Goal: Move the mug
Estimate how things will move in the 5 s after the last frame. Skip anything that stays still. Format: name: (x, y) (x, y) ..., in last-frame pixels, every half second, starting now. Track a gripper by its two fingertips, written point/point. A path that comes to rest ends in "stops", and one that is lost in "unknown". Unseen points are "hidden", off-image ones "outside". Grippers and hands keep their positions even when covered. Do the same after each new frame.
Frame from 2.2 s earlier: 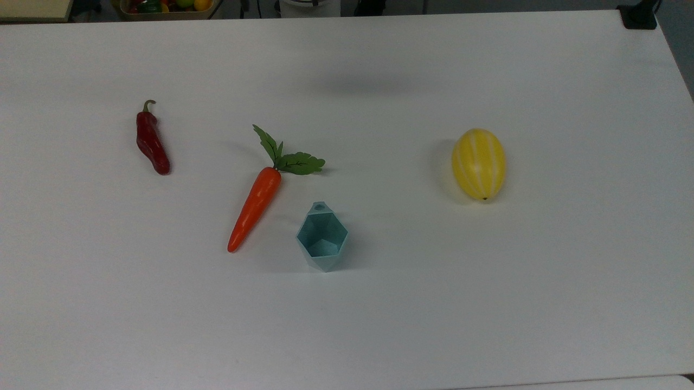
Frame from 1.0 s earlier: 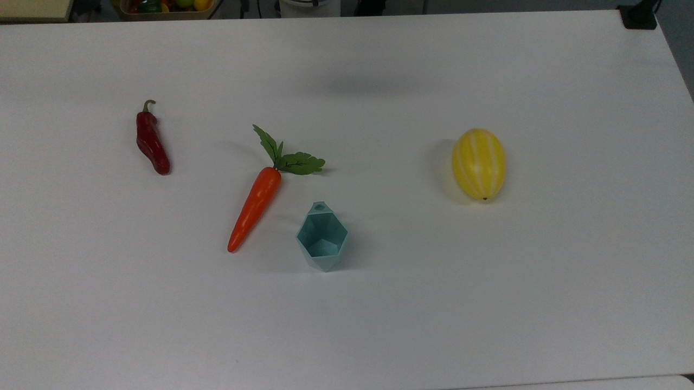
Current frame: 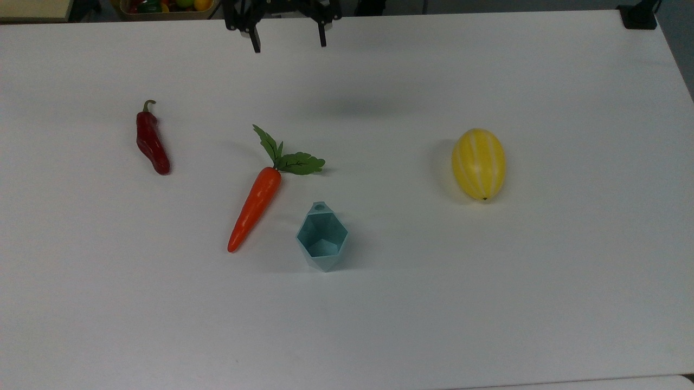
teal hexagonal mug: (322, 237) (322, 237) (322, 237) (322, 237) (322, 237) (322, 237) (322, 237) (321, 241) (320, 245) (316, 239) (310, 223)
gripper: (261, 49)/(320, 43) (266, 102)/(325, 98) (269, 143)/(326, 141) (281, 172)/(335, 172) (287, 197)/(338, 198) (294, 212)/(342, 214) (299, 220)/(341, 221) (308, 224)/(333, 225) (314, 226)/(327, 226) (314, 227)/(327, 227) (308, 208)/(321, 208)

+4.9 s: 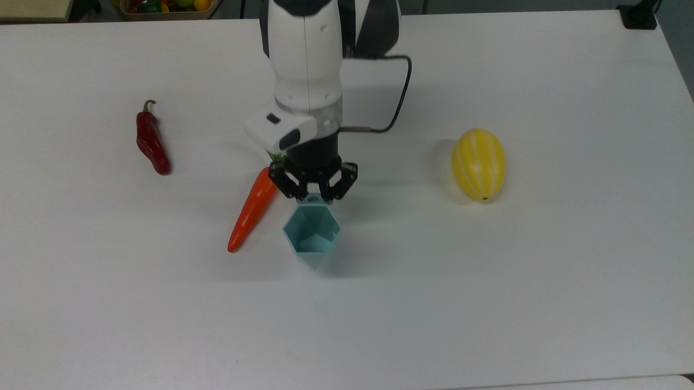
teal hexagonal mug: (312, 231) (290, 170) (292, 107) (295, 69) (299, 69) (300, 88) (301, 97) stops
gripper: (309, 214)/(323, 214) (288, 152)/(303, 152) (282, 80)/(297, 79) (282, 48)/(295, 46) (286, 52)/(297, 49) (288, 74)/(299, 71) (289, 82)/(300, 80) (279, 83)/(310, 77) (274, 75)/(318, 71) (284, 39)/(336, 40) outside

